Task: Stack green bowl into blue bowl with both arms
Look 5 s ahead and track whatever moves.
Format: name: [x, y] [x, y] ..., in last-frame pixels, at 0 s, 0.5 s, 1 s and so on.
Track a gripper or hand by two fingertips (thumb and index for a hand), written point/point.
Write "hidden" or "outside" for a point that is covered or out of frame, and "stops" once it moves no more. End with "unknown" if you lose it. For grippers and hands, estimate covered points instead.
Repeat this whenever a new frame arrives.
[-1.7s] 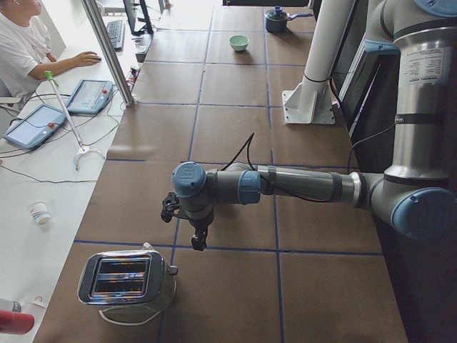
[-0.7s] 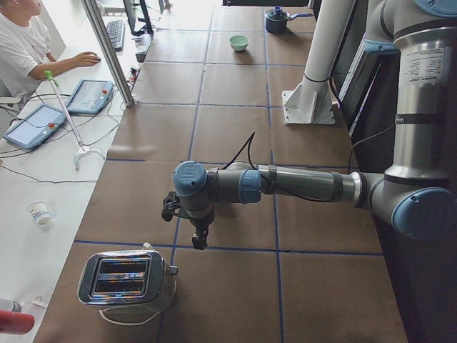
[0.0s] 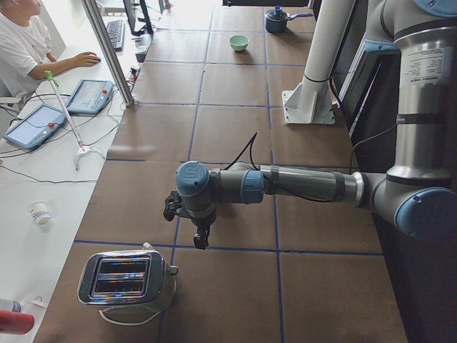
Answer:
blue bowl: hidden hidden hidden [217, 189] [217, 189] hidden hidden hidden hidden hidden [228, 99]
robot's left gripper: [206, 244]/[213, 219] [208, 243]/[214, 218] [206, 238]/[211, 214] [209, 227]/[213, 206] [221, 211]/[221, 191] [222, 207]/[223, 194] [215, 166]/[215, 165] [226, 109]/[226, 108] [231, 103]/[231, 103] [231, 107]/[231, 106] [232, 109]/[232, 106]

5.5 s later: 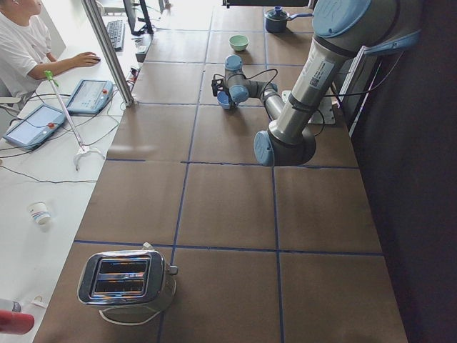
green bowl: [239, 43] [239, 43] [239, 43] [234, 46] [229, 49] [227, 59] [227, 73] [228, 87] [228, 94] stops
robot's left gripper: [228, 102]/[227, 89] [223, 96]/[223, 80] [223, 96]/[222, 80] [223, 95]/[222, 79] [223, 92]/[222, 75] stops
robot's right gripper: [228, 10]/[226, 6] [233, 25]/[232, 21] [239, 37]/[239, 33] [240, 39]/[240, 38] [231, 44]/[231, 44] [228, 67]/[228, 66] [233, 84]/[233, 84] [233, 88]/[233, 88] [231, 88]/[231, 88] [230, 89]/[231, 89] [227, 88]/[232, 84]

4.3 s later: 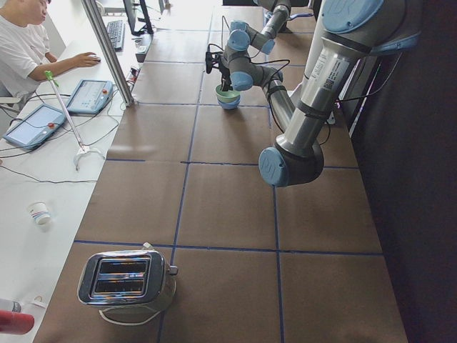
robot's left gripper: [222, 89]/[222, 72] [223, 89]/[222, 72] [223, 91]/[221, 74] [216, 113]/[217, 96] [201, 155]/[209, 139] [190, 199]/[202, 180] [208, 237]/[217, 212] [212, 241]/[218, 216] [210, 240]/[216, 215] stops
robot's right gripper: [230, 89]/[231, 88] [229, 90]/[232, 88] [224, 78]/[230, 74] [219, 49]/[223, 45] [220, 23]/[220, 18] [226, 8]/[226, 2] [228, 6]/[227, 1] stops

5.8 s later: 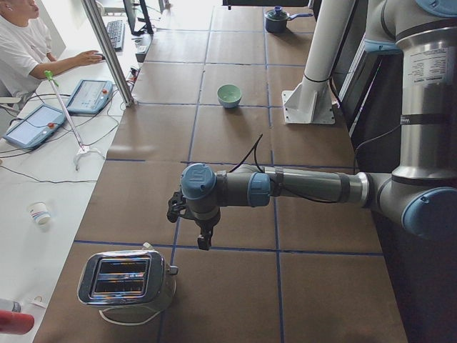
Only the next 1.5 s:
hand on the right: [93, 53]/[101, 54] [71, 51]/[79, 53] [49, 49]/[57, 52] [48, 54]/[56, 56]

